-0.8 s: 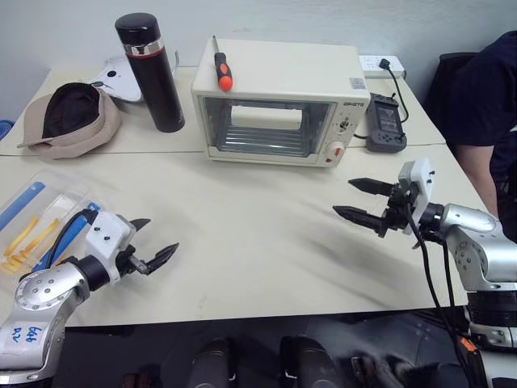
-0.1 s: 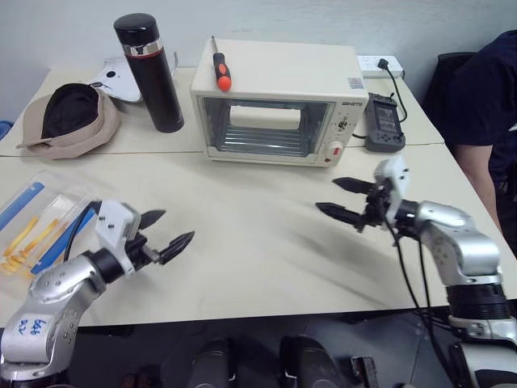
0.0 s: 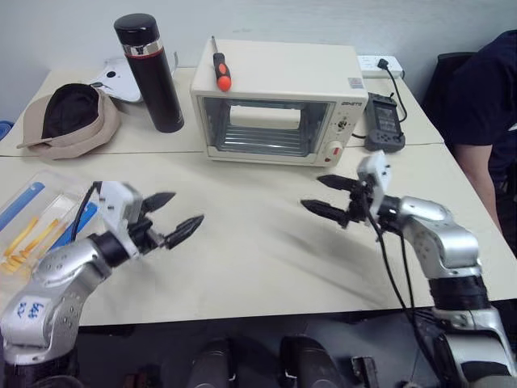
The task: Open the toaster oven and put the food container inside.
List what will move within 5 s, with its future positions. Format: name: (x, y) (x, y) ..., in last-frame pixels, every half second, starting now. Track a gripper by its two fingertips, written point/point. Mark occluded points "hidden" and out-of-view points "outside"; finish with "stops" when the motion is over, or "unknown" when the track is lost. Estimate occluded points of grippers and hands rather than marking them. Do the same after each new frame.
glass toaster oven door: (264, 129) (264, 129) (261, 143) (256, 159) (258, 176) (258, 184) stops
clear food container with blue clips: (38, 225) (38, 225) (38, 225) (38, 225) (38, 225) (38, 225) (38, 225) (36, 226) (33, 227) (42, 223) (142, 180)
left gripper: (175, 193)/(204, 215) (204, 142)/(233, 172) (214, 132)/(233, 153) (221, 132)/(225, 141) (227, 165)/(229, 170) (186, 193)/(193, 203) outside outside (10, 256)/(6, 262) (12, 254)/(7, 262) (101, 187)/(101, 193)
right gripper: (316, 178)/(301, 201) (300, 132)/(282, 149) (292, 145)/(274, 164) (286, 172)/(269, 196) (313, 197)/(299, 224) (299, 184)/(293, 218) (276, 176)/(279, 213) (259, 172)/(267, 211) (270, 177)/(276, 217) (285, 176)/(288, 214) (329, 179)/(324, 213)

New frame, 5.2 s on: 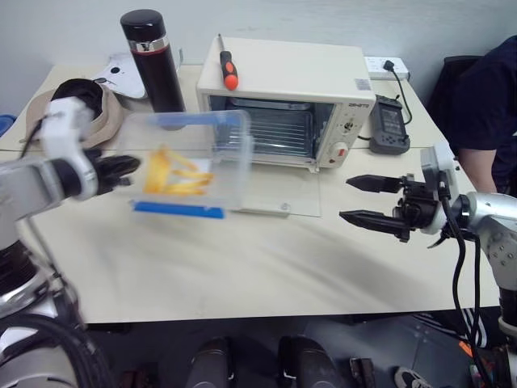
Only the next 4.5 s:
glass toaster oven door: (258, 188) (258, 188) (258, 188) (258, 188) (258, 188) (258, 188) (258, 188) (258, 188) (261, 161) (263, 128)
clear food container with blue clips: (183, 162) (260, 161) (274, 165) (270, 166) (270, 166) (268, 143) (265, 128) (263, 125) stops
left gripper: (138, 159)/(140, 164) (220, 155)/(221, 166) (237, 154)/(236, 160) (193, 132)/(210, 140) (224, 200)/(227, 205) (250, 168)/(251, 173) (241, 138)/(244, 146) (172, 176)/(188, 206) (166, 168)/(181, 201) (160, 157)/(175, 192)
right gripper: (346, 181)/(338, 213) (355, 177)/(339, 211) (360, 175)/(339, 207) (347, 185)/(334, 209) (294, 205)/(293, 210) (286, 168)/(285, 173) (284, 144)/(283, 148) (317, 216)/(315, 219) (326, 180)/(319, 187) (349, 146)/(334, 162)

